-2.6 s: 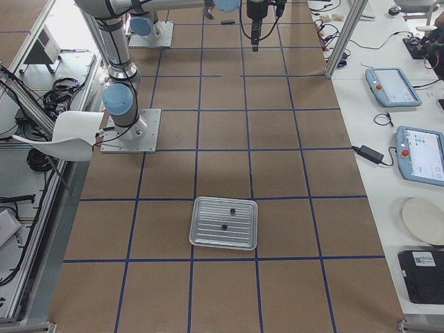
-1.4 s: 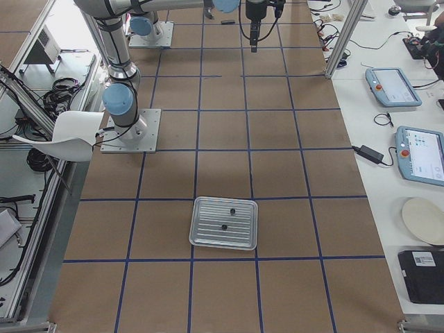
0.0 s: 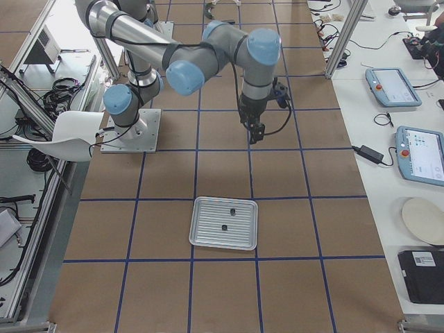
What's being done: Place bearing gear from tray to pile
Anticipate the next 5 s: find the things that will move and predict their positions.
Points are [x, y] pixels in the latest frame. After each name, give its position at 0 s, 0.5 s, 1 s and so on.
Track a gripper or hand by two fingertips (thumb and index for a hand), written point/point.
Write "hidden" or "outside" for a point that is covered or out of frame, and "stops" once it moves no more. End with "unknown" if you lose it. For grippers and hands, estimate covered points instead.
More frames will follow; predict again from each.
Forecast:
small black bearing gear: [224, 227] hidden hidden hidden hidden hidden [240, 182] [238, 125] [239, 78] [239, 59] [237, 65]
robot's right gripper: [245, 121]/[253, 141] [233, 187]/[246, 208] [221, 213]/[233, 232] [221, 216]/[231, 233] [224, 221]/[231, 233] [225, 225]/[229, 230] [229, 195]/[232, 200] [236, 121]/[236, 126] [241, 67]/[240, 71] [241, 51]/[240, 54] [236, 58]/[235, 61]

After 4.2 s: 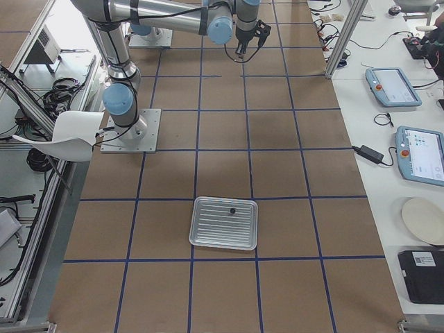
small black bearing gear: [240, 57] [238, 62] [237, 67] hidden hidden hidden hidden [236, 69] stops
human hand: outside outside outside outside outside [430, 36]/[427, 35] [426, 39]/[422, 39] [421, 43]/[417, 43] stops
robot's left gripper: outside outside outside outside outside [241, 1]/[243, 9] [243, 36]/[243, 46] [237, 52]/[238, 62] [235, 59]/[236, 69] [236, 61]/[237, 71] [236, 65]/[238, 73]
robot's right gripper: [243, 54]/[241, 58] [238, 54]/[237, 57] [237, 60]/[236, 64] [251, 48]/[248, 60] [259, 50]/[257, 66] [258, 83]/[262, 100] [241, 144]/[250, 164] [231, 191]/[241, 212] [231, 202]/[239, 220] [231, 204]/[237, 218] [232, 208]/[235, 214]

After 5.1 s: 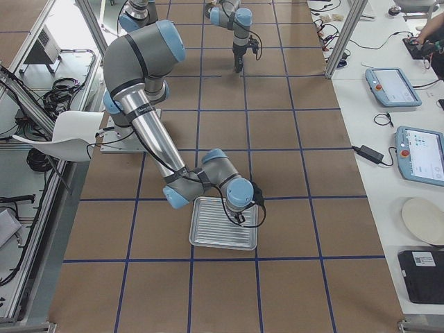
small black bearing gear: hidden hidden [238, 130] [239, 106] [240, 83] [241, 74] stops
robot's left gripper: [236, 66]/[238, 73] [237, 66]/[238, 69] [240, 49]/[240, 52] [236, 27]/[235, 29] [234, 12]/[233, 15] [235, 11]/[234, 16] [240, 12]/[238, 20] [242, 29]/[241, 38] [242, 52]/[243, 61] [238, 66]/[239, 76] [243, 69]/[244, 79]
robot's right gripper: [233, 207]/[235, 213] [234, 172]/[235, 178] [235, 112]/[235, 117] [242, 73]/[241, 77] [242, 69]/[241, 72] [242, 70]/[241, 75] [258, 55]/[253, 67] [261, 51]/[258, 63] [246, 54]/[243, 66] [249, 47]/[247, 60] [249, 47]/[247, 59]

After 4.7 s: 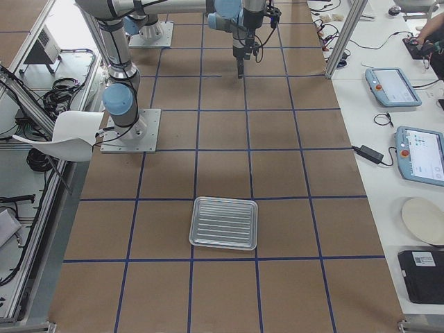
robot's left gripper: [239, 68]/[240, 77] [243, 69]/[244, 78] [240, 70]/[241, 77] [243, 70]/[243, 72] [247, 38]/[247, 41] [241, 13]/[240, 15] [238, 3]/[237, 5] [234, 6]/[233, 8] [232, 9]/[232, 11] [236, 6]/[235, 10] outside/[248, 0]

